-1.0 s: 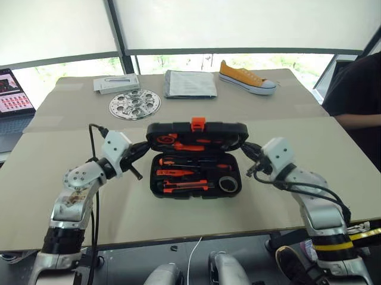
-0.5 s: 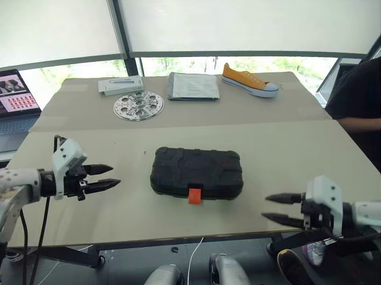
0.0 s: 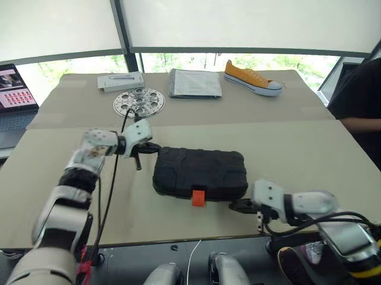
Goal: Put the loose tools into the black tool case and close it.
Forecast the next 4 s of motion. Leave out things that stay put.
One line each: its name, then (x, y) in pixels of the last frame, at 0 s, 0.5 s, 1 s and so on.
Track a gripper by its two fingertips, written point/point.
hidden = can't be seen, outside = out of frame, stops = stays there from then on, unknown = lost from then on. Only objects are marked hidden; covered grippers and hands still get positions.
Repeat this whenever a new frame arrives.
black tool case with orange latch: (200, 174) (206, 169) (206, 168) (205, 169) (205, 170) (206, 170) (202, 170) (199, 169) (197, 169)
left gripper: (161, 147)/(160, 150) (161, 170)/(160, 172) (180, 159)/(180, 163) (198, 169)/(197, 172) (196, 170)/(196, 174) (201, 171)/(200, 175) (200, 171)/(200, 175) (199, 171)/(198, 175) (197, 172)/(196, 175)
right gripper: (229, 205)/(229, 207) (236, 178)/(236, 180) (244, 191)/(243, 192) (228, 186)/(228, 188) (225, 189)/(224, 192) (218, 193)/(216, 195) (219, 189)/(218, 191) (217, 182)/(216, 184) (214, 172)/(214, 175)

